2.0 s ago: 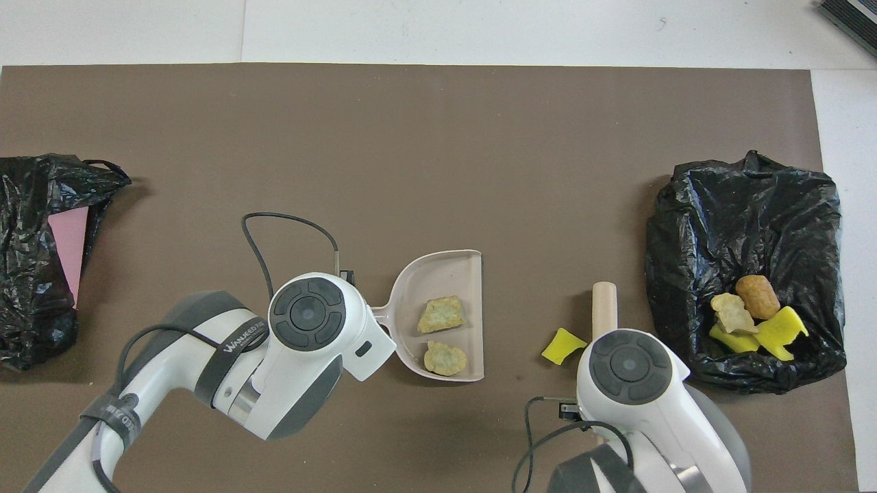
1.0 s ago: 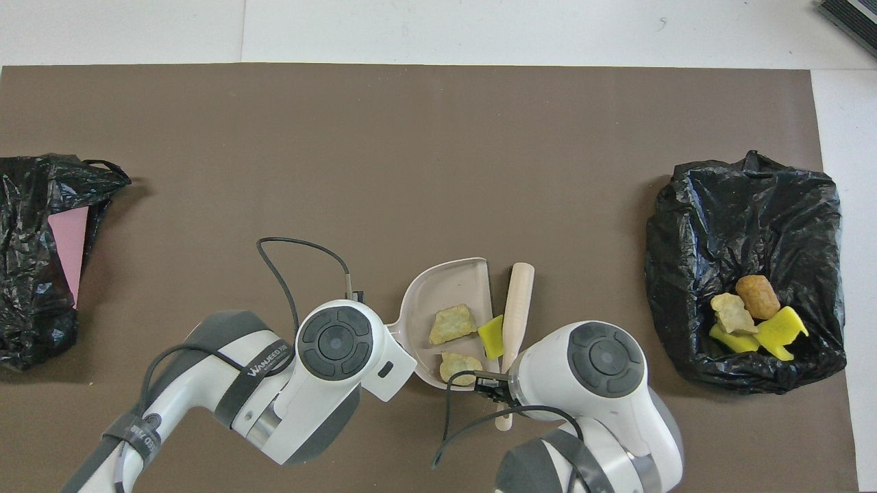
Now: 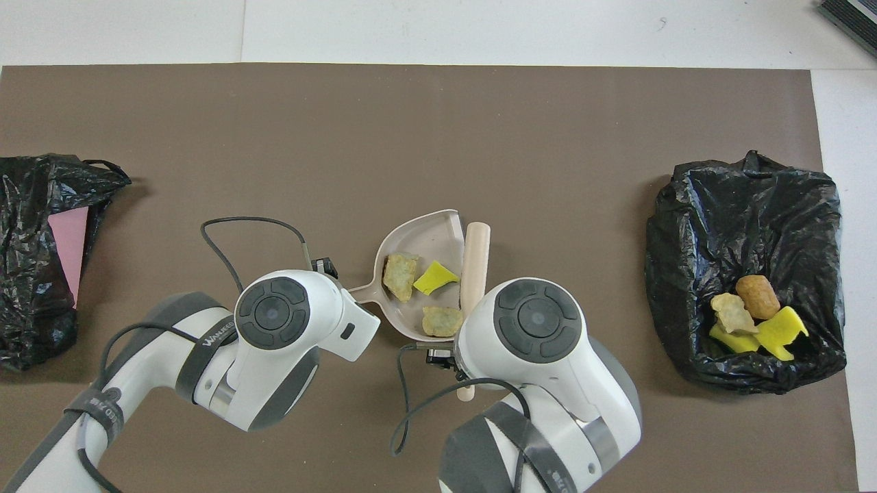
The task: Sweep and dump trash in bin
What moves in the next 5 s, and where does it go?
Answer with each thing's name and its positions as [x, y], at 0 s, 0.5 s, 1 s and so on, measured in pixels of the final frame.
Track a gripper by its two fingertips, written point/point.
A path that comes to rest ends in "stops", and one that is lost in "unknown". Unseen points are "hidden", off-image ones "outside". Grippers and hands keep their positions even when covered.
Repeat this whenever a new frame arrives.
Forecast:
beige dustpan: [411, 279] [385, 247] [348, 213] [293, 196] [229, 188] [112, 205] [20, 246] hidden hidden hidden hidden
beige hand brush: [473, 308] [473, 301] [461, 327] [440, 373] [418, 420] stops
yellow sponge scrap: [434, 278] [408, 246] [371, 213] [320, 196] [261, 188] [151, 204] [32, 244] hidden [12, 274] stops
angular tan foam chunk: [400, 275] [373, 244] [335, 211] [281, 194] [218, 185] [108, 201] hidden hidden [6, 238] stops
oval tan foam chunk: [441, 320] [416, 287] [379, 255] [327, 241] [265, 237] [151, 257] [30, 300] hidden hidden hidden hidden
robot's left gripper: [341, 307]/[338, 290] [317, 278]/[312, 261] [276, 242]/[271, 225] [221, 225]/[217, 207] [142, 216]/[140, 197] [18, 228]/[18, 208] outside outside outside outside outside
robot's right gripper: [476, 367]/[460, 365] [487, 357]/[470, 358] [478, 377]/[462, 379] [447, 449]/[431, 450] outside outside outside [444, 438]/[402, 434] [531, 307]/[476, 293] [637, 225]/[577, 209] [725, 219]/[651, 206]

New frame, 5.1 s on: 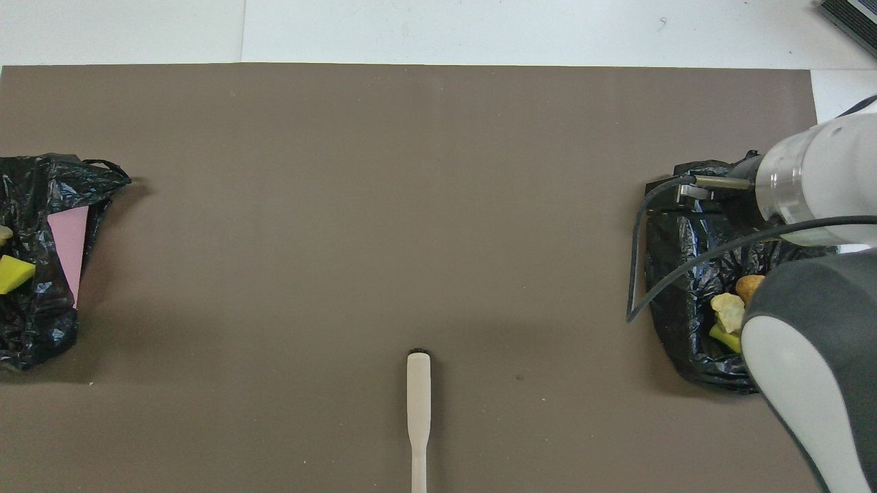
beige dustpan: hidden [30, 192] [108, 172] [209, 173] [311, 180] [396, 194] [436, 215] stops
robot's left gripper: outside outside [9, 228]/outside [165, 252]/[146, 242] [284, 257]/[264, 251] [392, 260]/[374, 258] [435, 272]/[405, 270] [379, 216]/[325, 221] [268, 187]/[208, 189] [160, 204]/[94, 198] [130, 214]/[57, 208]
robot's right gripper: [727, 219]/[653, 207] [744, 217]/[668, 207] [778, 220]/[700, 207] [791, 229]/[712, 216] [791, 233]/[713, 218] [792, 228]/[714, 219] [803, 222]/[723, 215] [805, 220]/[725, 213] stops

